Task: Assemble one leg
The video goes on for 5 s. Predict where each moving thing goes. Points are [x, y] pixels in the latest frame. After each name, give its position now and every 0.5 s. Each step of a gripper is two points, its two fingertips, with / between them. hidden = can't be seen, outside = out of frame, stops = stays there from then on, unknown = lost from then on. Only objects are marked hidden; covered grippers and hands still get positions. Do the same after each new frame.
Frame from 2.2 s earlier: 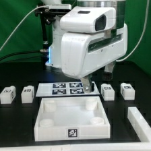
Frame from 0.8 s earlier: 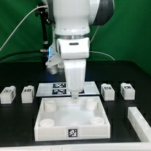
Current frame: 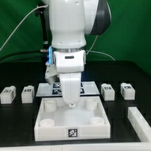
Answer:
white square tabletop: [72, 118] [78, 121] [84, 123] [92, 126] [104, 128] stops
robot gripper: [72, 108]/[72, 100] [77, 109]/[77, 103] [82, 110]/[82, 106] [89, 112]/[88, 109] [98, 115]/[97, 111] [99, 118]/[97, 109] [99, 121]/[96, 107] [99, 121]/[96, 107] [107, 105]/[115, 94] [118, 85]/[140, 77] [118, 85]/[147, 80]

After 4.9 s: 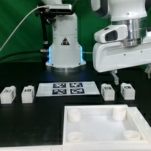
white table leg with tags: [128, 91] [128, 91] [128, 91] [128, 91] [128, 91] [129, 91] [131, 92] [131, 92] [132, 84] [133, 71] [134, 63]
robot gripper: [118, 85]/[147, 79] [119, 87]/[147, 84] [118, 88]/[146, 86] [118, 91]/[144, 90] [118, 92]/[144, 91] [122, 93]/[140, 92] [126, 93]/[137, 92] [126, 93]/[137, 92] [126, 84]/[138, 84] [126, 70]/[140, 69] [126, 61]/[141, 59]

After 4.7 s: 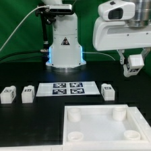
white table leg with tags: [134, 65] [134, 62] [134, 60] [130, 62] [130, 66] [133, 80] [134, 98] [135, 114] [135, 120] stops
robot gripper: [126, 64]/[140, 63] [126, 60]/[141, 57] [124, 57]/[141, 53] [120, 59]/[138, 56] [119, 63]/[139, 59] [122, 76]/[142, 72] [124, 93]/[143, 90] [125, 109]/[144, 105] [123, 115]/[144, 112] [119, 118]/[147, 112] [117, 117]/[149, 111]

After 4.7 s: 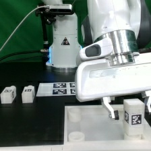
robot gripper: [117, 119]/[148, 113] [117, 116]/[149, 109] [117, 113]/[150, 106] [118, 113]/[150, 106] [120, 114]/[150, 107] [124, 112]/[146, 110] [127, 110]/[143, 114] [130, 109]/[141, 120] [124, 108]/[149, 120] [118, 116]/[150, 113] [121, 116]/[147, 114]

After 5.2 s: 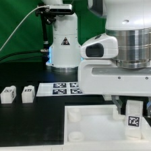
robot gripper: [124, 115]/[144, 116] [127, 113]/[141, 119] [130, 111]/[137, 123] [121, 112]/[147, 121] [120, 116]/[150, 116] [123, 116]/[148, 116] [127, 113]/[142, 120] [128, 109]/[141, 125] [122, 112]/[148, 122] [120, 117]/[150, 118] [122, 120]/[147, 117]

